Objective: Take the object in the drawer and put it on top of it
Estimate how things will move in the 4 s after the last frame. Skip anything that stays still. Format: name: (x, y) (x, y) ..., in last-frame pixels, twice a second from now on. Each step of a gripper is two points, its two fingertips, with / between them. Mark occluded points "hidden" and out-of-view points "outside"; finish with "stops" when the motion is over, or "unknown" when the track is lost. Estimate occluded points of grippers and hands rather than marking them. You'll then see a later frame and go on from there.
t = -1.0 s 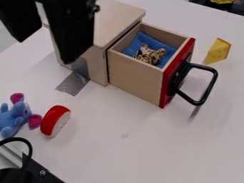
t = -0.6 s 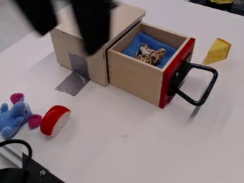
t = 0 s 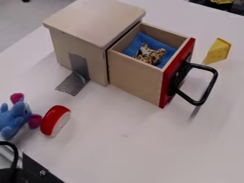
leopard plush toy: (149, 56) (149, 56) (149, 56) (148, 52) (151, 23) (142, 0) (86, 0) (84, 17) (93, 20)
black robot gripper: outside (127, 15)/(155, 21) (131, 45)/(158, 53) (132, 57)/(156, 65) (137, 28)/(157, 33) (130, 4)/(147, 7) (71, 3)/(87, 6) (67, 22)/(88, 25) (74, 9)/(102, 13)

